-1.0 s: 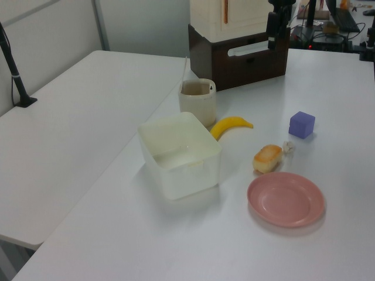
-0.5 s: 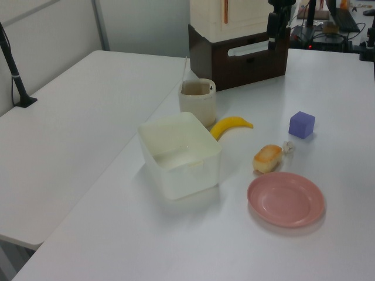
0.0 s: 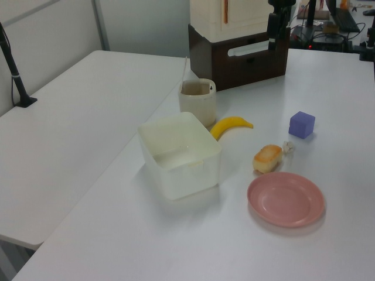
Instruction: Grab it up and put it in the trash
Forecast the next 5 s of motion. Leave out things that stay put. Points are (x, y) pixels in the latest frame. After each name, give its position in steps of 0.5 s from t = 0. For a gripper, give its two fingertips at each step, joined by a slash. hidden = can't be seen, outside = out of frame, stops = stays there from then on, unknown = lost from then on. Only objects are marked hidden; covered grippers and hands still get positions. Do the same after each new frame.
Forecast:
gripper: (280, 39)/(272, 49) (281, 40)/(272, 50) (281, 51)/(273, 61) (281, 59)/(273, 70) (283, 66)/(276, 77) (286, 71)/(280, 82) (287, 78)/(286, 89) (290, 98)/(301, 112) (287, 117)/(304, 132) (287, 126)/(305, 141) (284, 133)/(302, 147)

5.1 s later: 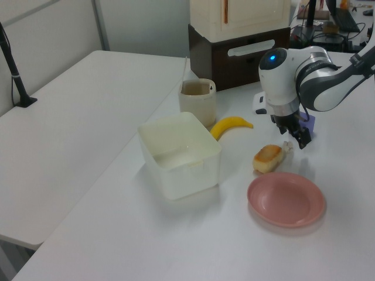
crumpled white paper ball: (288, 147) (288, 147) (288, 147) (284, 145) (274, 137) (249, 95) (227, 76) (211, 72) (203, 66) hidden hidden
gripper: (284, 133)/(302, 147) (283, 134)/(299, 146) (286, 139)/(297, 148) (290, 144)/(291, 145) (283, 139)/(283, 139) (256, 94)/(256, 95) (235, 85)/(235, 85) (216, 78)/(215, 78) (208, 70)/(206, 71) (217, 67)/(198, 73) (234, 58)/(221, 71)

